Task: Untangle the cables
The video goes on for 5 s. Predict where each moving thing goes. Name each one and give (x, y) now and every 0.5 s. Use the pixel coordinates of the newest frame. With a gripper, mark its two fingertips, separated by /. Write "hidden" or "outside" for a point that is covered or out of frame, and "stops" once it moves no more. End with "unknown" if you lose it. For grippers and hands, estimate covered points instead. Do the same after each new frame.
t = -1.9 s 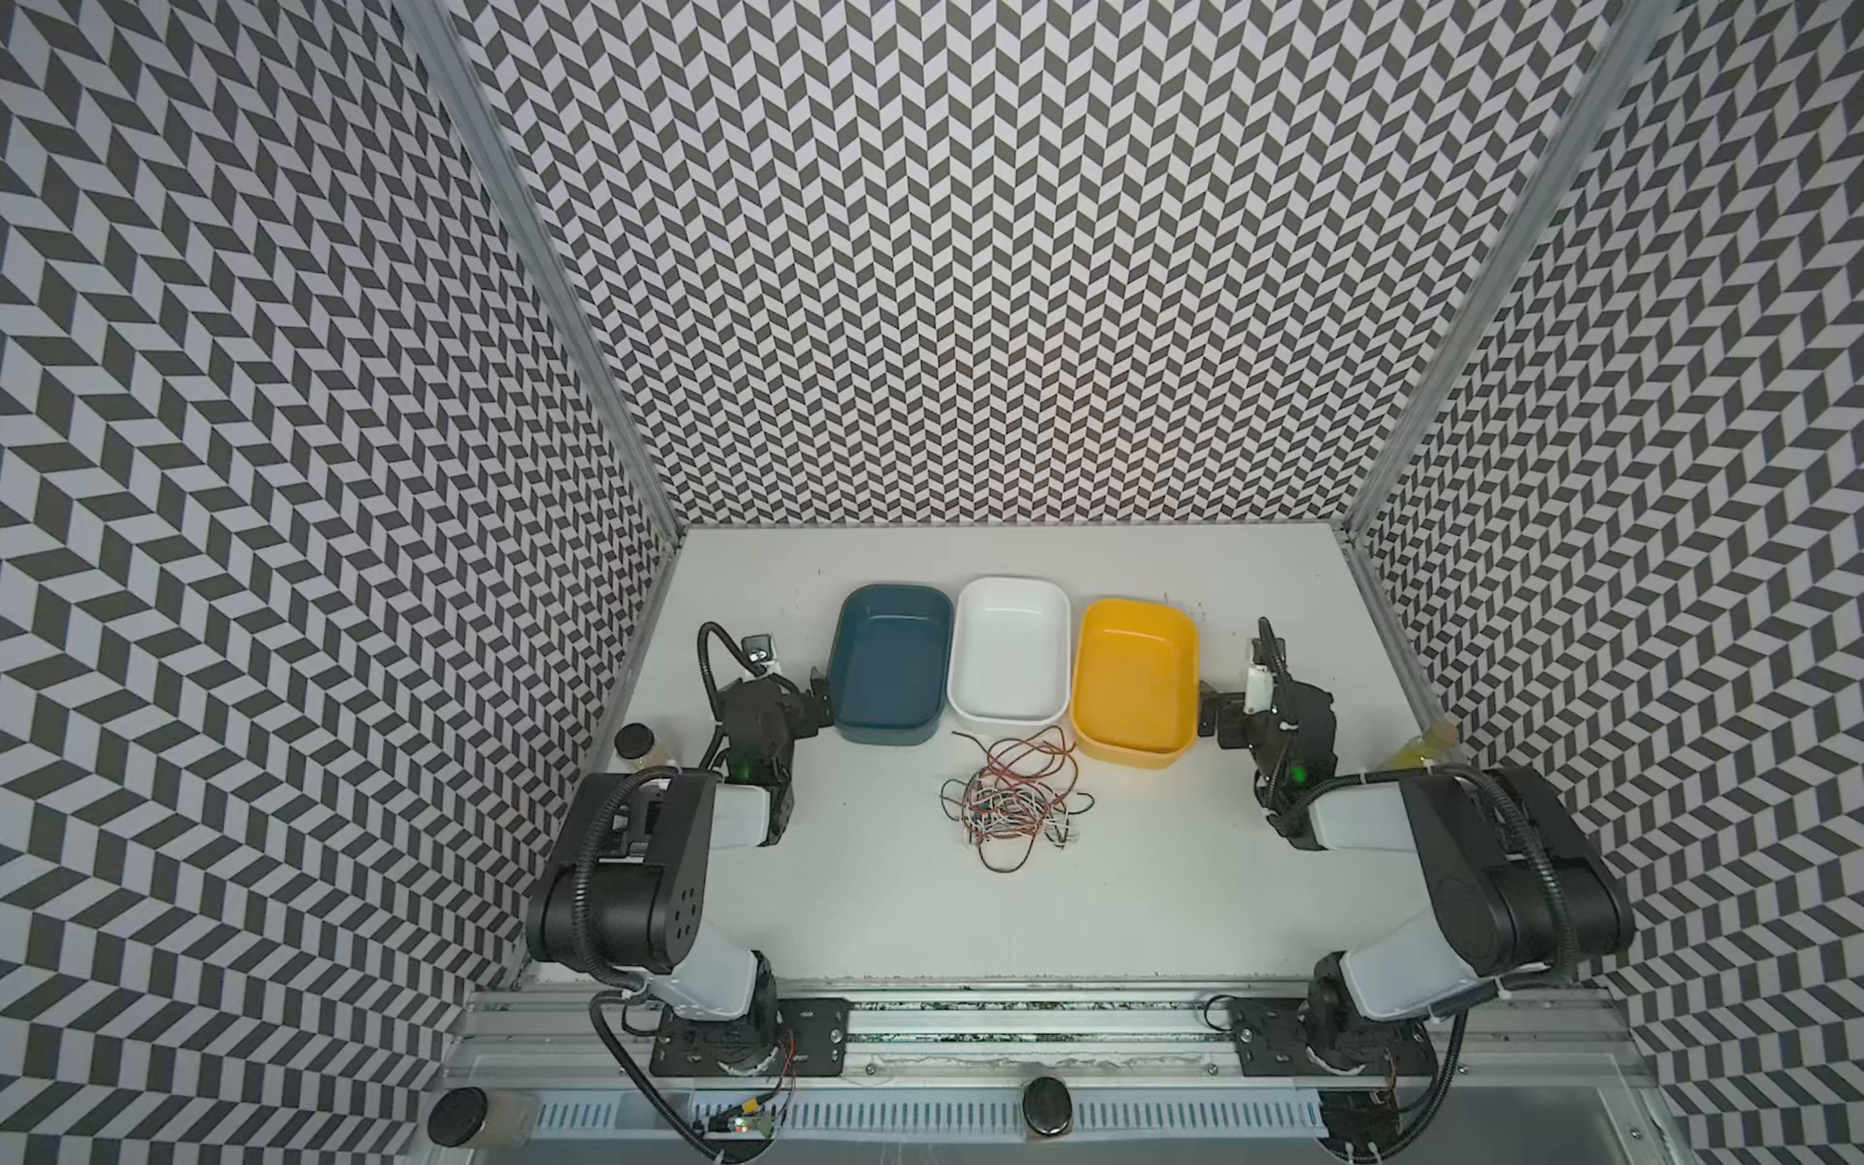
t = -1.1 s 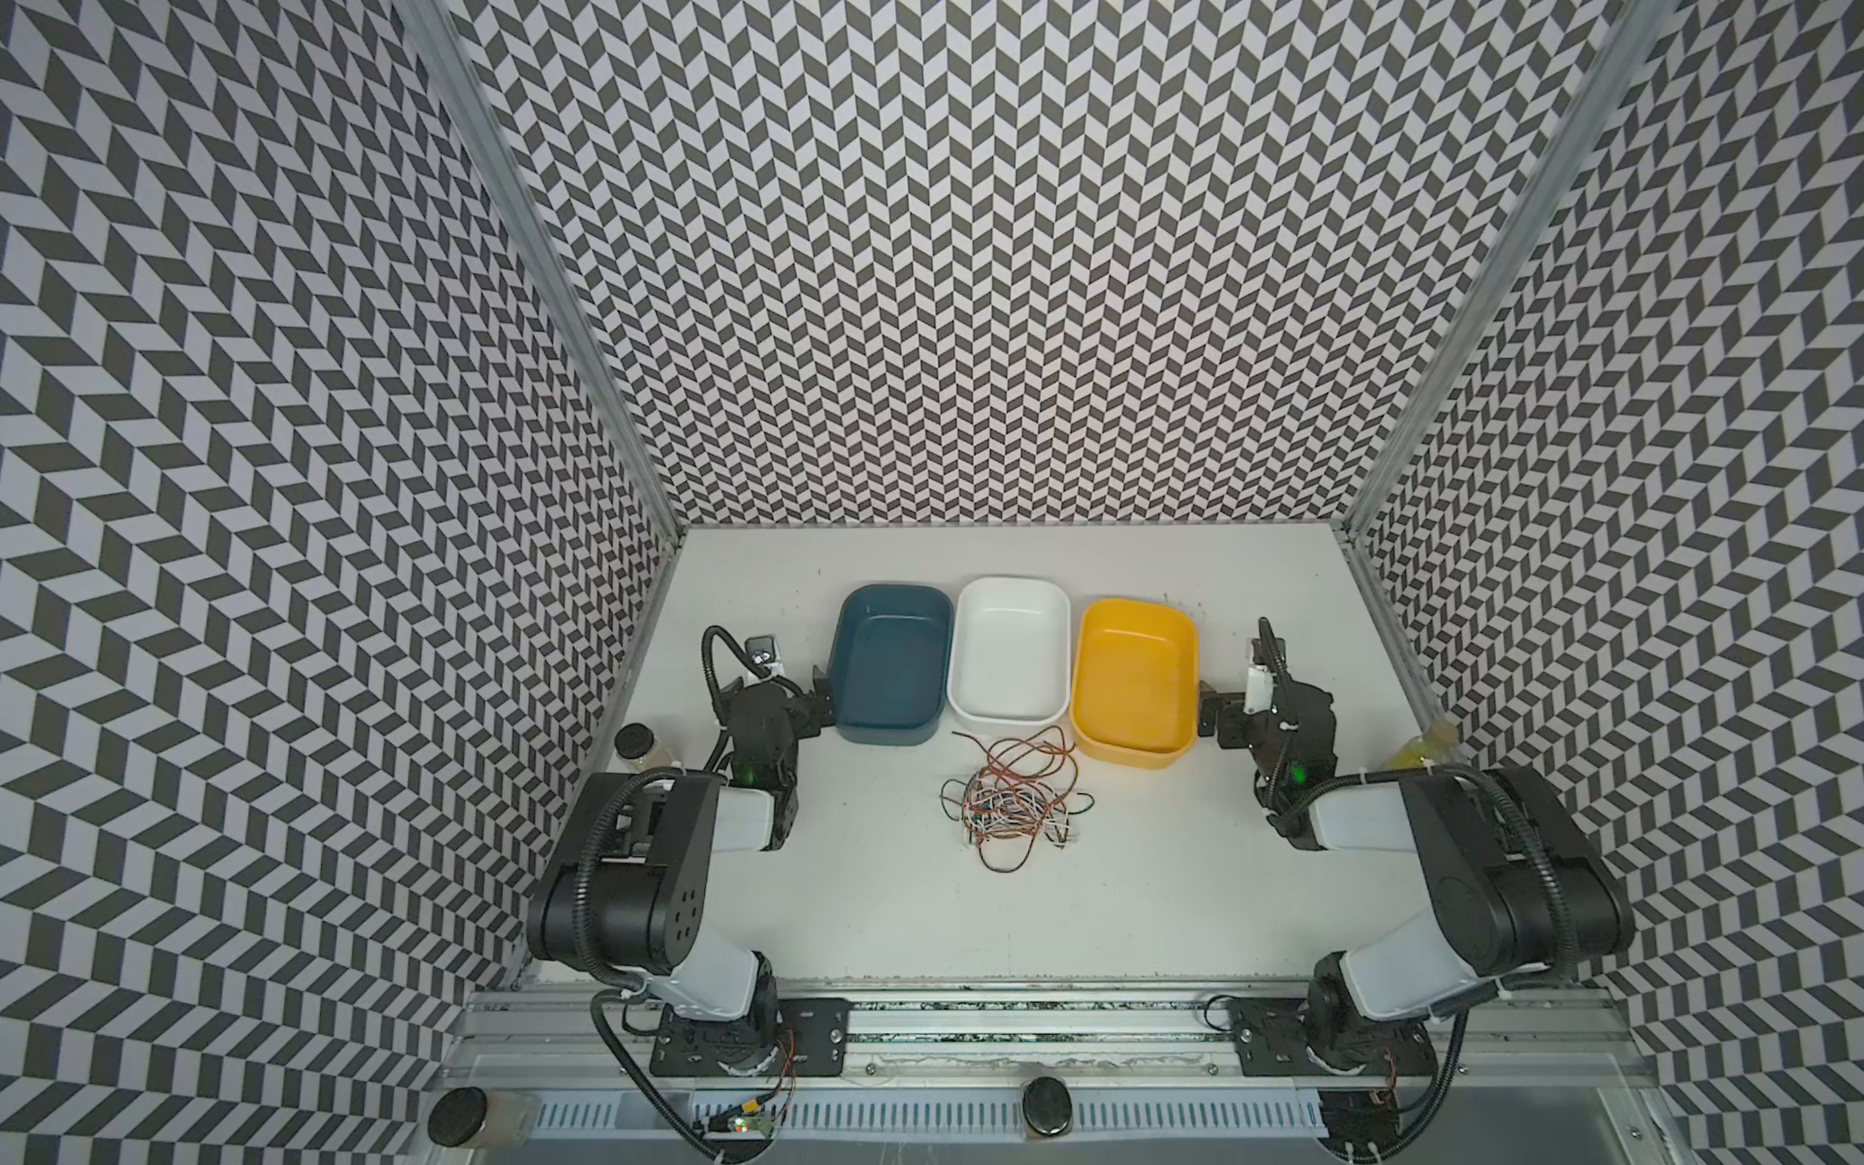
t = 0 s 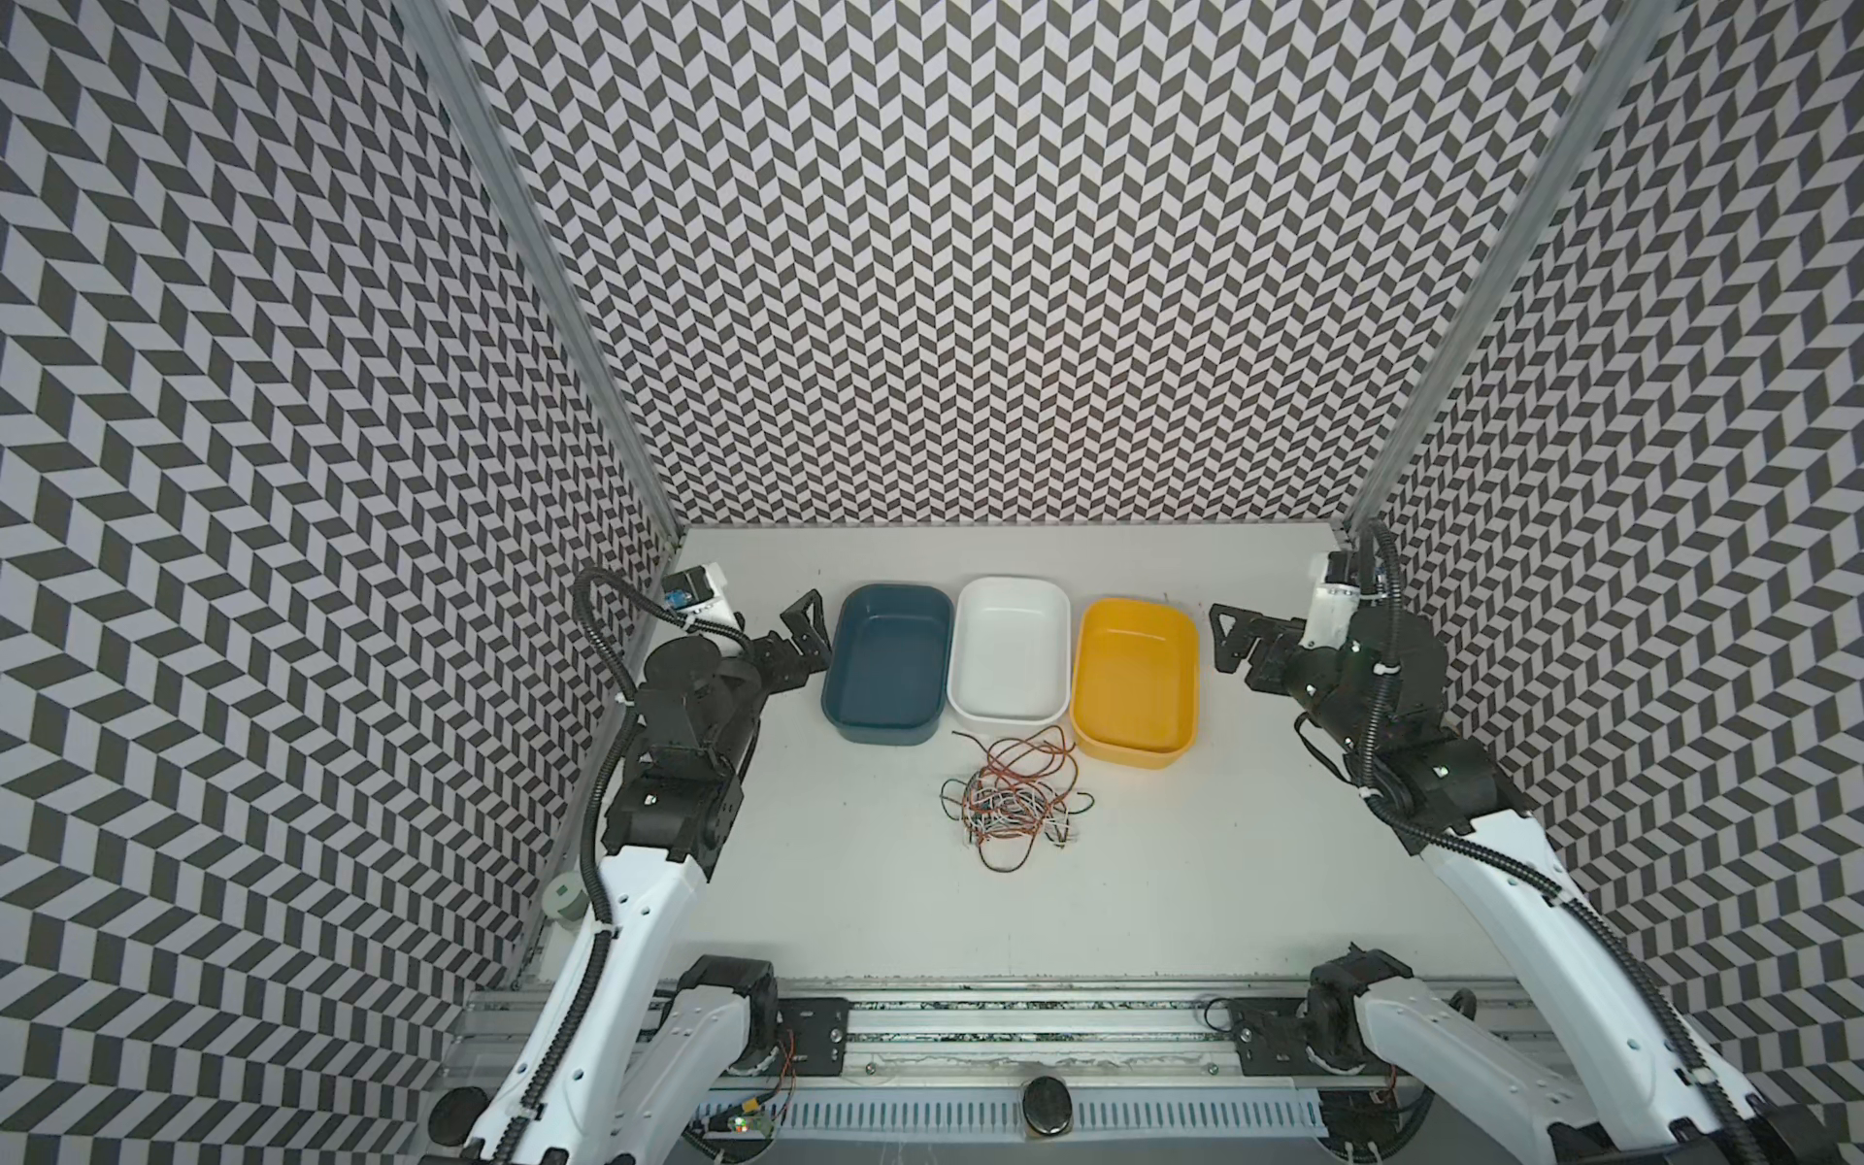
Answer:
red cable: (1019, 786) (1019, 786) (1019, 786) (1018, 787) (1014, 790) (1003, 797) (992, 808) (996, 810) (990, 818) stops
green cable: (1005, 807) (1005, 807) (1005, 807) (1005, 807) (1005, 807) (998, 811) (986, 814) (990, 805) (985, 826) (986, 850) (990, 854)
green cable: (1028, 807) (1028, 807) (1028, 807) (1027, 807) (1023, 807) (1004, 807) (976, 804) (976, 798) (979, 807) (997, 811) (1008, 809)
green cable: (999, 813) (999, 813) (999, 813) (999, 813) (999, 813) (992, 816) (981, 817) (987, 807) (982, 829) (983, 853) (986, 854)
white cable: (1008, 813) (1008, 813) (1008, 813) (1007, 813) (1006, 813) (997, 816) (983, 818) (987, 810) (985, 828) (986, 849) (988, 850)
left gripper: (815, 591)/(830, 652) (859, 699)/(868, 740) (895, 784)/(906, 825) (922, 828)/(931, 869) (944, 835)/(942, 877) (971, 841)/(961, 880) (987, 845)/(977, 872) (971, 847)/(965, 860) (951, 845)/(948, 854) (945, 834)/(942, 843) (950, 808)/(947, 817)
right gripper: (1215, 606)/(1217, 667) (1086, 760)/(1118, 804) (1037, 792)/(1061, 834) (1001, 804)/(1021, 843) (998, 804)/(1015, 835) (997, 799)/(1010, 820) (1005, 785)/(1013, 795) (1021, 773)/(1027, 781) (1085, 772)/(1091, 781) (1139, 776)/(1145, 784) (1142, 797)/(1152, 809)

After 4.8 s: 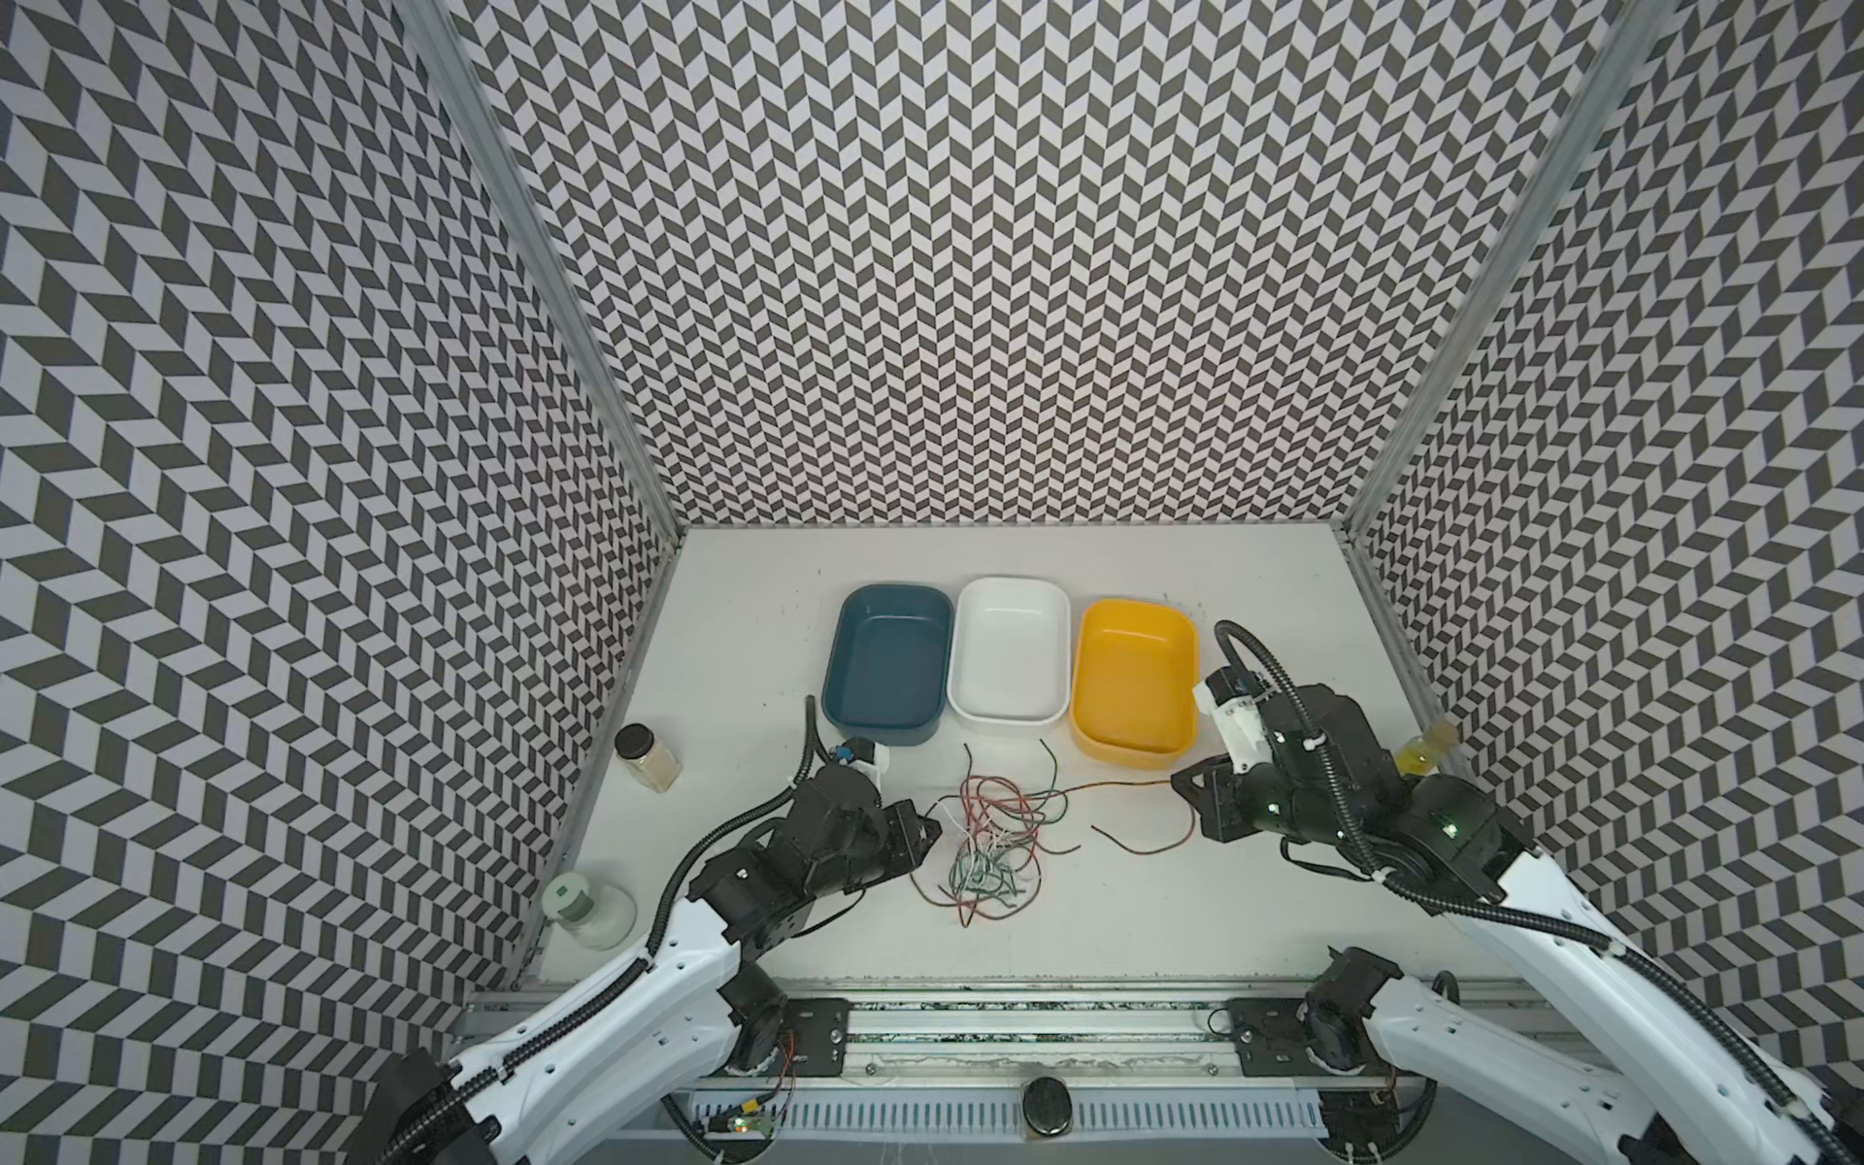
long red cable: (1043, 827) (1013, 826) (987, 822) (987, 825) (988, 831) (990, 833) (994, 835) (1000, 839) (938, 834) (888, 830) (892, 830)
red cable: (993, 836) (999, 825) (1002, 810) (996, 803) (993, 805) (993, 807) (1007, 810) (1031, 813) (992, 804) (967, 801) (967, 801)
green cable: (987, 865) (994, 837) (995, 806) (993, 798) (995, 802) (993, 805) (1032, 809) (1144, 817) (1168, 818) (1152, 806) (1126, 755)
green cable: (1008, 813) (1009, 805) (1008, 795) (1003, 792) (1002, 796) (1002, 798) (1014, 795) (1040, 785) (1028, 785) stops
green cable: (984, 868) (987, 834) (988, 799) (986, 795) (985, 799) (981, 803) (992, 813) (1016, 823) (939, 809) (880, 801) (883, 803)
white cable: (987, 862) (989, 832) (988, 802) (986, 798) (986, 803) (983, 807) (984, 805) (980, 795) (918, 796) (872, 805) (877, 810)
left gripper: (941, 827)/(938, 836) (964, 780)/(961, 789) (984, 737)/(982, 746) (986, 732)/(983, 741) (985, 735)/(982, 744) (980, 745)/(977, 753) (953, 751)/(951, 760) (887, 742)/(885, 751) (886, 728)/(883, 739) (900, 738)/(897, 748) (916, 761)/(914, 769)
right gripper: (1171, 778)/(1177, 786) (1099, 826)/(1114, 844) (1031, 862)/(1057, 889) (1017, 834)/(1040, 867) (1011, 811)/(1027, 845) (1007, 801)/(1019, 827) (1054, 808)/(1061, 823) (1168, 799)/(1169, 813) (1179, 798)/(1181, 808) (1163, 778)/(1168, 787) (1134, 726)/(1140, 735)

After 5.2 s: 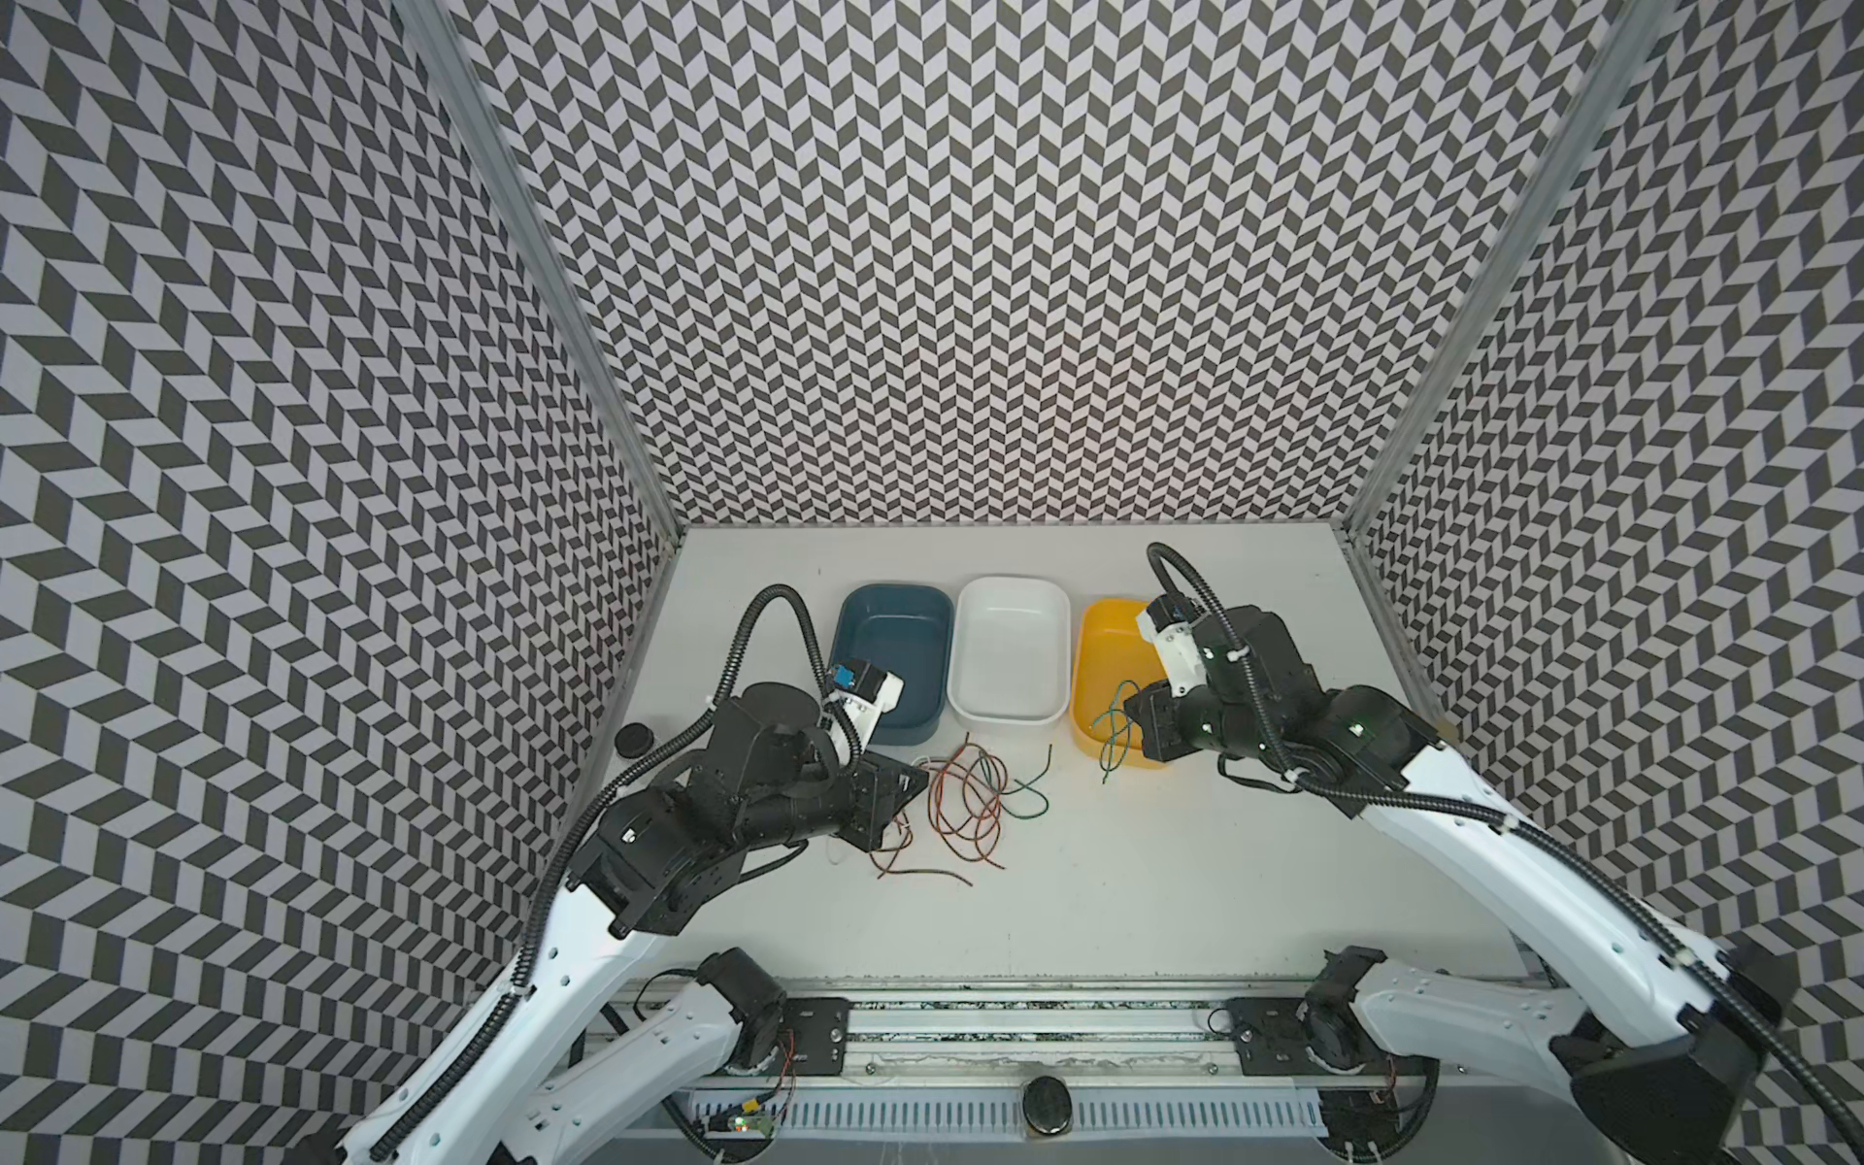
green cable: (1019, 786) (1019, 786) (1019, 786) (1019, 786) (1019, 786) (1019, 786) (1022, 784) (1054, 758) (1109, 729) (1120, 717) hidden
right gripper: (1124, 702)/(1130, 711) (1137, 666)/(1140, 680) (1136, 654)/(1137, 686) (1091, 705)/(1098, 735) (1024, 756)/(1033, 788) (1008, 771)/(1017, 798) (1018, 774)/(1024, 785) (1074, 756)/(1080, 765) (1132, 727)/(1136, 736) (1141, 695)/(1136, 716) (1070, 744)/(1088, 775)

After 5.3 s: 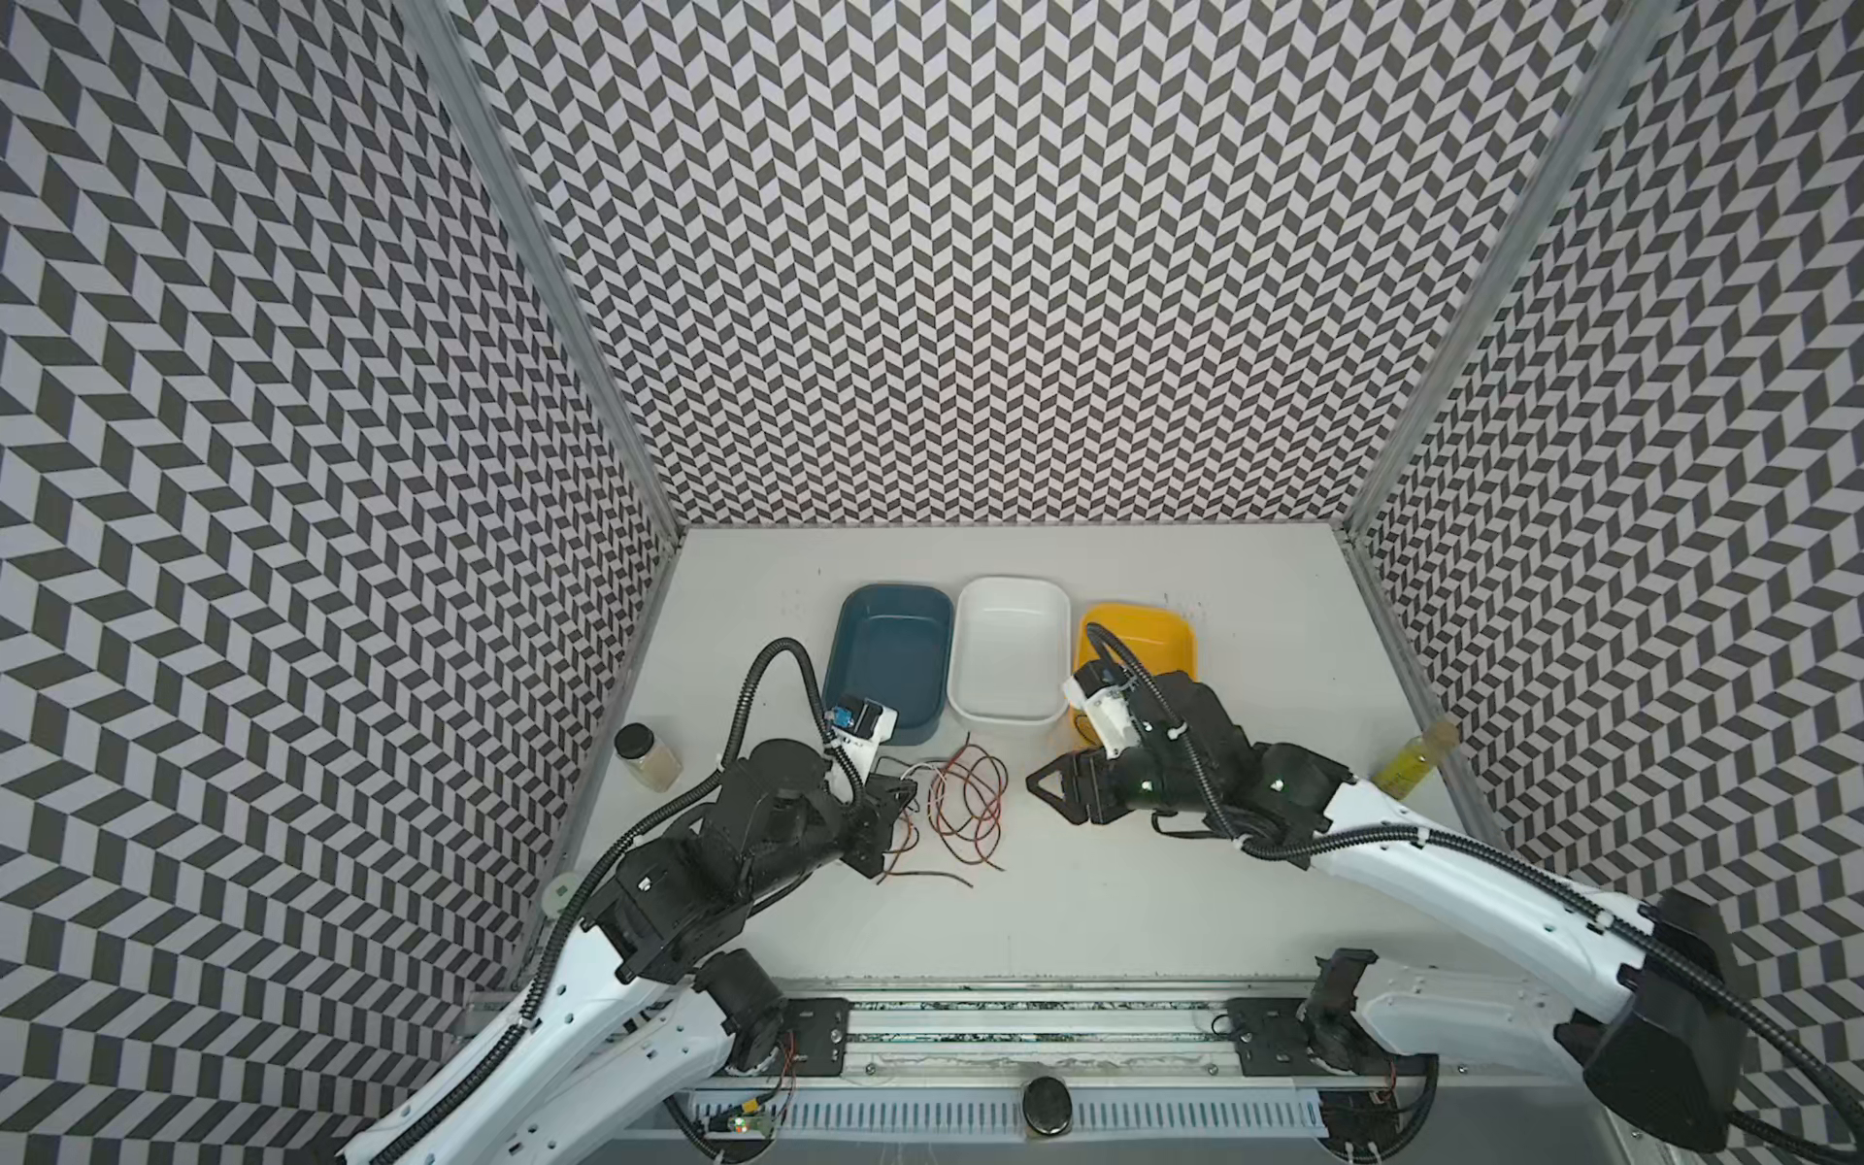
long red cable: (894, 830) (894, 830) (894, 830) (902, 833) (914, 833) (970, 826) (1016, 825) (1015, 834) (1016, 844) (1018, 857) (1019, 868)
red cable: (967, 801) (967, 801) (967, 801) (967, 801) (967, 801) (984, 799) (1004, 795) stops
green cable: (888, 804) (888, 804) (888, 804) (897, 804) (909, 804) (968, 800) (1025, 797) (1022, 814) (1019, 827) (1018, 845) (1016, 859)
white cable: (888, 815) (888, 815) (888, 815) (897, 815) (912, 815) (973, 810) (1028, 802) (1025, 817) (1023, 830) (1021, 849) (1019, 865)
left gripper: (917, 783)/(914, 792) (920, 786)/(917, 795) (917, 786)/(914, 795) (915, 786)/(912, 795) (914, 786)/(912, 795) (942, 802)/(931, 836) (963, 808)/(954, 856) (992, 842)/(979, 874) (1008, 846)/(997, 865) (1008, 839)/(1001, 854) (1001, 833)/(996, 846)
right gripper: (1028, 778)/(1060, 813) (1016, 798)/(1046, 836) (923, 850)/(955, 885) (901, 818)/(923, 850) (920, 801)/(929, 815) (990, 789)/(996, 800) (1066, 782)/(1069, 791) (1061, 803)/(1067, 811) (1052, 818)/(1058, 827) (1050, 835)/(1056, 843) (1051, 848)/(1057, 856)

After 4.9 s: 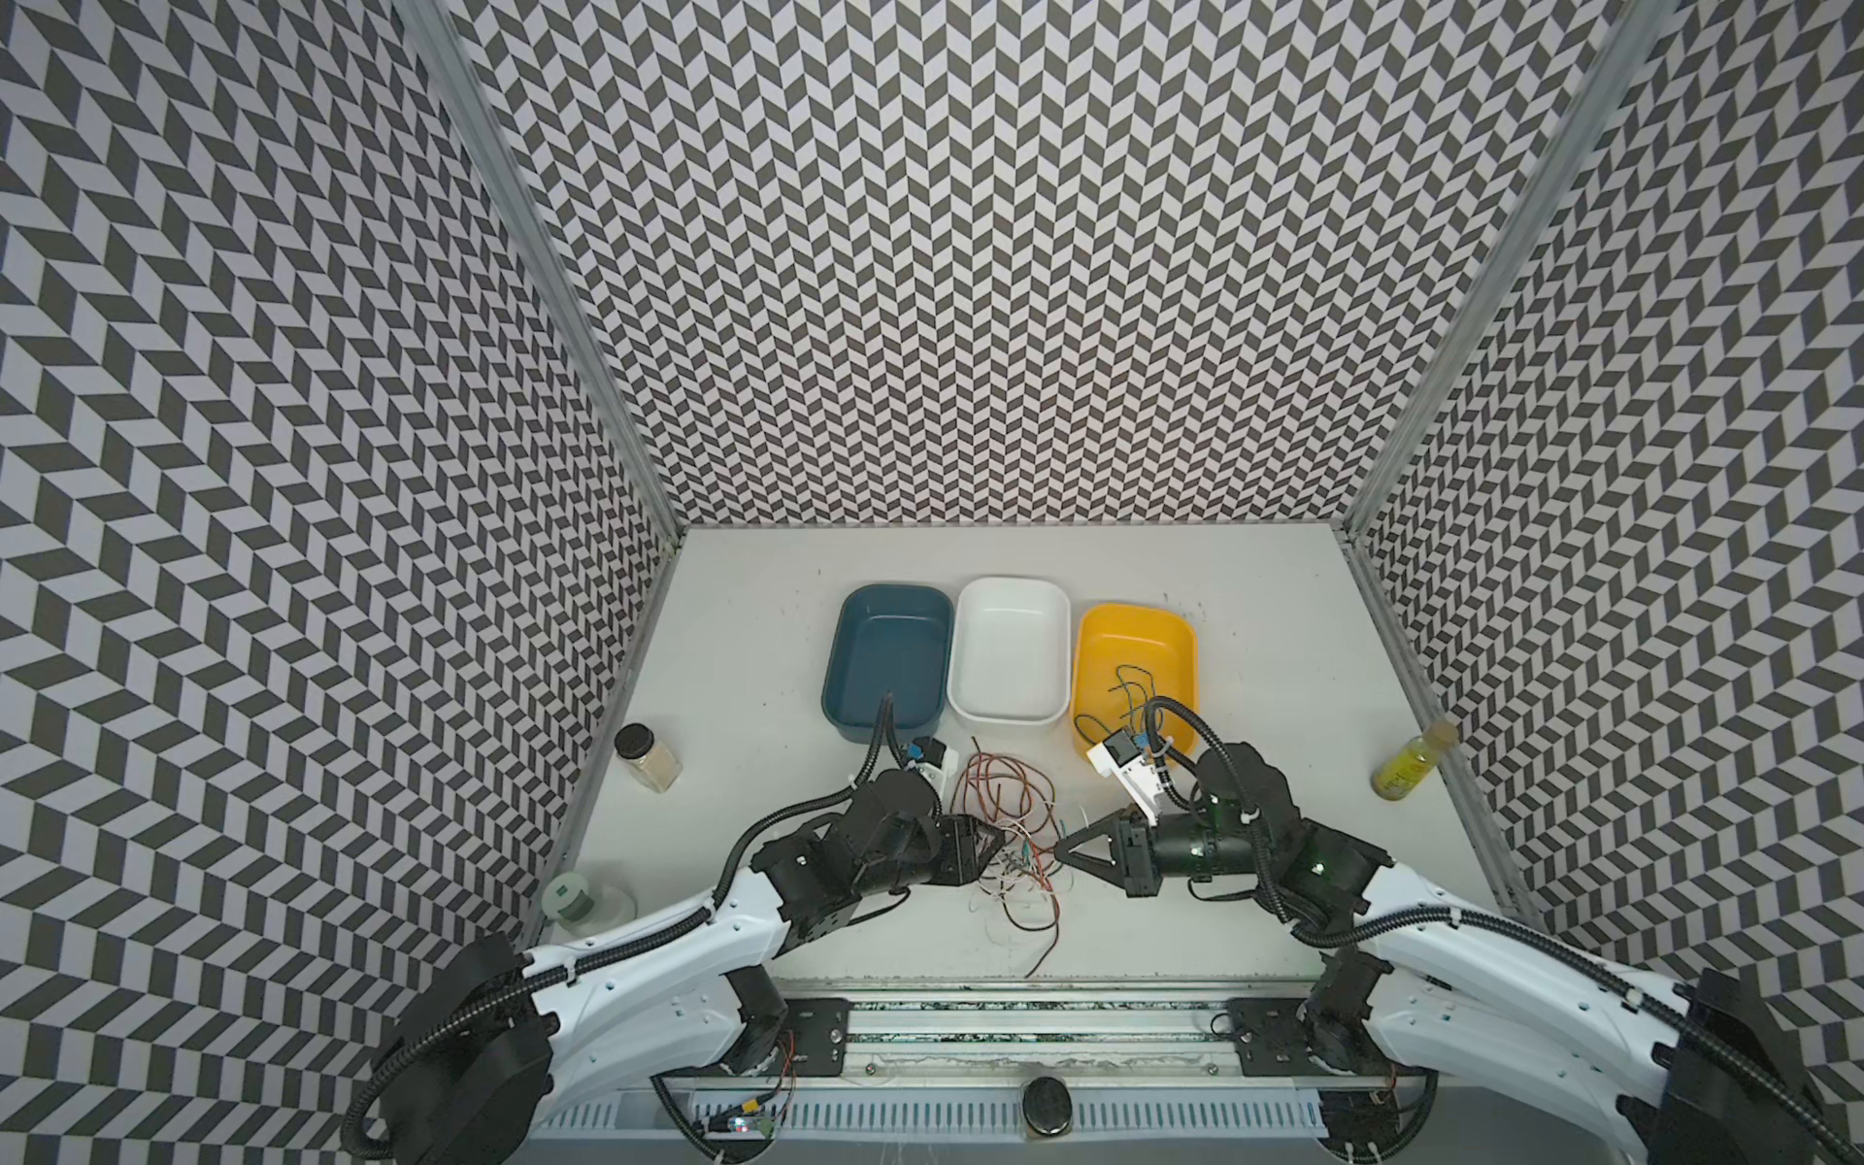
long red cable: (1019, 868) (1018, 869) (1013, 862) (1009, 858) (1008, 862) (1017, 850) (1034, 827) (1053, 804) (1089, 784) (1125, 763) (1156, 751)
green cable: (1016, 859) (1016, 873) (1015, 899) (1013, 913) (1013, 915) (1012, 910) (1008, 901) (1008, 892) (1030, 874) (1052, 857) (1071, 846)
white cable: (1019, 865) (1018, 876) (1016, 893) (1018, 906) (1019, 912) (1018, 911) (1016, 910) (1015, 906) (1025, 884) (1034, 863) (1043, 848)
left gripper: (1005, 833)/(999, 848) (993, 825)/(988, 837) (997, 801)/(994, 813) (1006, 796)/(1002, 809) (1009, 801)/(1003, 815) (993, 795)/(988, 809) (960, 789)/(956, 803) (933, 785)/(930, 800) (944, 799)/(940, 813) (955, 812)/(950, 827) (969, 817)/(963, 834)
right gripper: (1051, 848)/(1057, 856) (1059, 848)/(1070, 862) (1060, 865)/(1074, 885) (1043, 859)/(1056, 878) (1031, 843)/(1039, 856) (1065, 832)/(1071, 842) (1134, 809)/(1140, 820) (1201, 783)/(1206, 795) (1250, 736)/(1254, 748) (1300, 690)/(1301, 701) (1336, 656)/(1336, 668)

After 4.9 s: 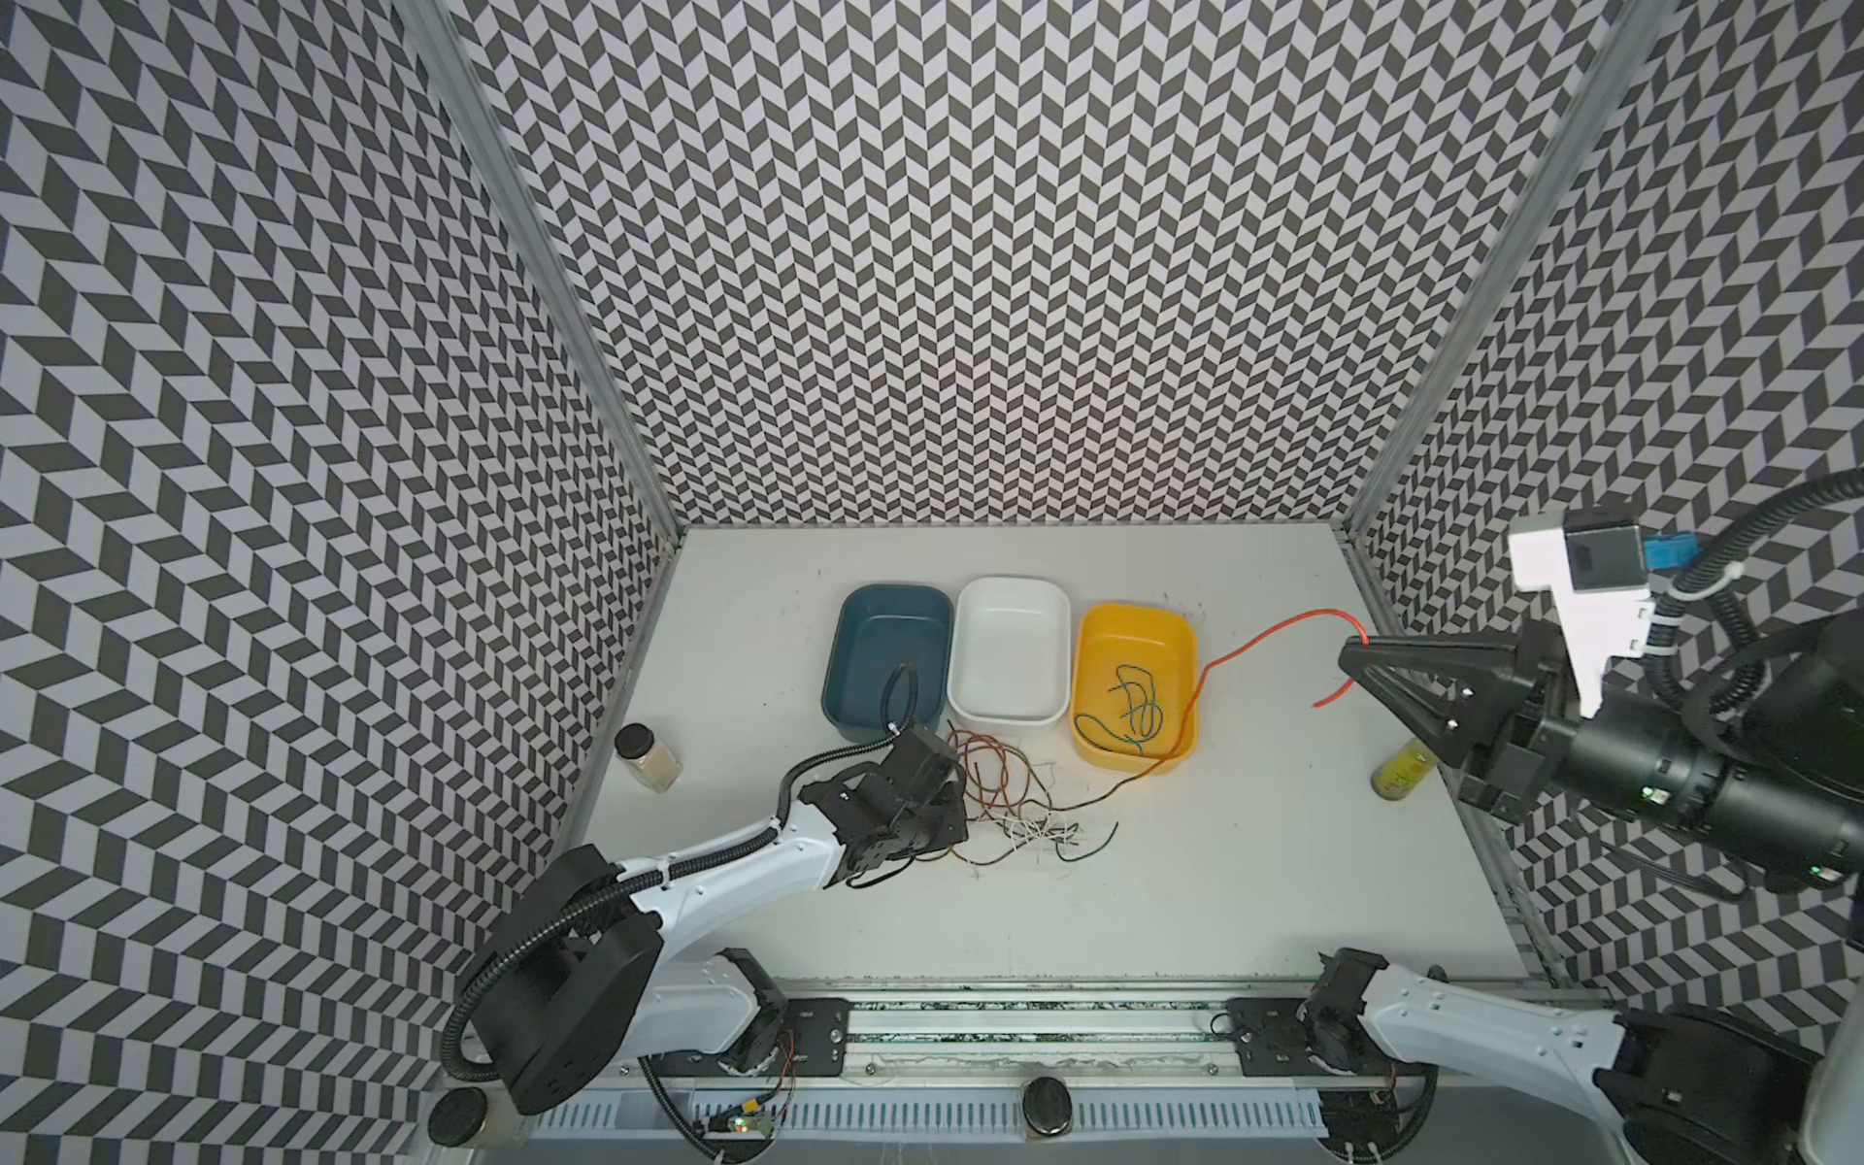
long red cable: (1156, 746) (1151, 789) (1098, 804) (1097, 793) (1095, 783) (1102, 781) (1107, 778) (1107, 770) (1107, 763) (1131, 734) (1110, 737)
green cable: (1072, 842) (1064, 871) (1063, 882) stops
white cable: (1043, 845) (1048, 869) (1046, 880) stops
left gripper: (964, 824)/(958, 839) (1000, 768)/(995, 800) (1040, 766)/(1016, 813) (1073, 827)/(1044, 866) (1106, 888)/(1072, 918) (1104, 888)/(1083, 907) (1099, 879)/(1087, 890) (1100, 876)/(1090, 888) (1101, 874)/(1092, 885) (1096, 769)/(1090, 777) (1078, 714)/(1072, 722)
right gripper: (1343, 649)/(1343, 661) (1297, 700)/(1297, 712) (1226, 728)/(1226, 740) (1204, 725)/(1204, 737) (1181, 723)/(1181, 734) (1198, 731)/(1198, 742) (1217, 739)/(1217, 750) (1221, 744)/(1221, 755) (1226, 749)/(1226, 760) (1217, 789)/(1220, 801) (1209, 810)/(1191, 830)

